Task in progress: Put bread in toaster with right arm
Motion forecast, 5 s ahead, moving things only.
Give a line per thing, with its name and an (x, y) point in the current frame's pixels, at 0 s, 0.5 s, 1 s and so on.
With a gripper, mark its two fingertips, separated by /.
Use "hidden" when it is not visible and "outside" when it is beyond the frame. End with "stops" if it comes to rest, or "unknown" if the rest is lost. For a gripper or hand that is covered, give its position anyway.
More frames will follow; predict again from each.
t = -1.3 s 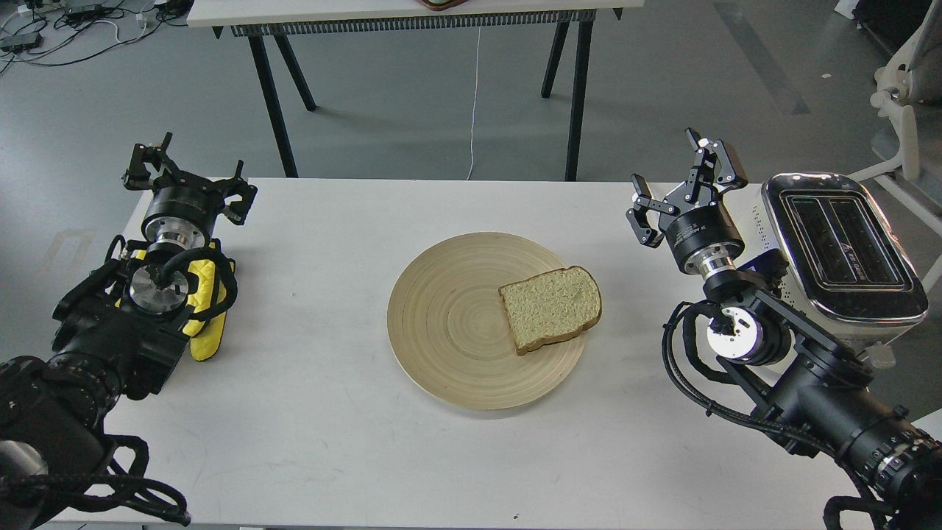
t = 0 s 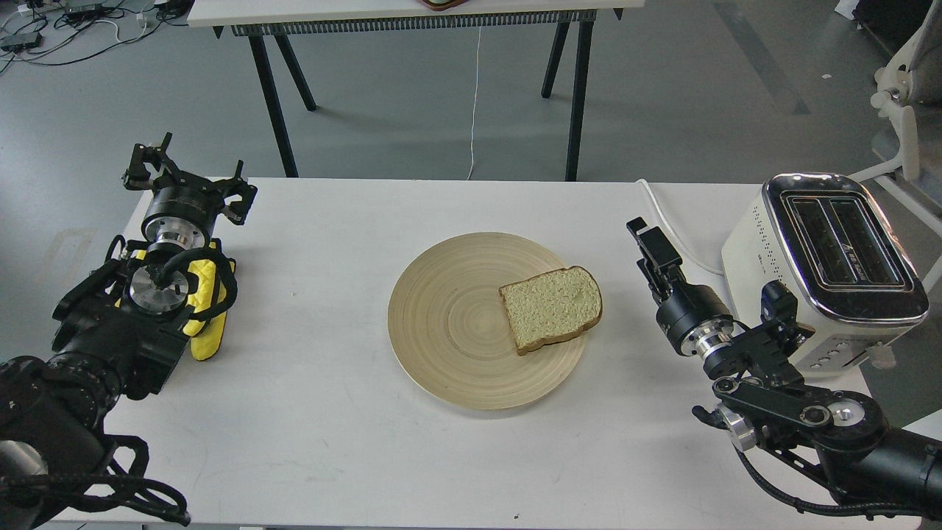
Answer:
slice of bread: (551, 308) (551, 308) (551, 308) (552, 295) (619, 212) (871, 168) (902, 210) (883, 216) (863, 218) (847, 217) (829, 228)
robot's right gripper: (635, 229)/(645, 262) (610, 279)/(623, 307) (593, 292)/(600, 305) (593, 292)/(594, 292) (691, 185)/(691, 186) outside outside outside (913, 194)/(917, 202) (878, 192)/(889, 219) (847, 166)/(856, 201)

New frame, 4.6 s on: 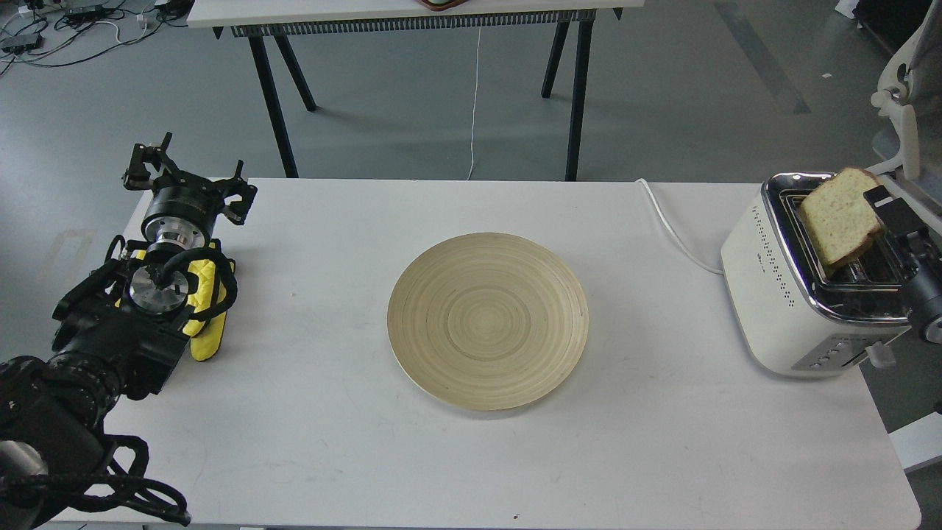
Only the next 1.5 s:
slice of bread: (842, 218) (827, 230) hidden (827, 230)
robot's right gripper: (877, 191)/(889, 218) (844, 150)/(851, 189) (801, 67)/(757, 122) (697, 133)/(641, 172)

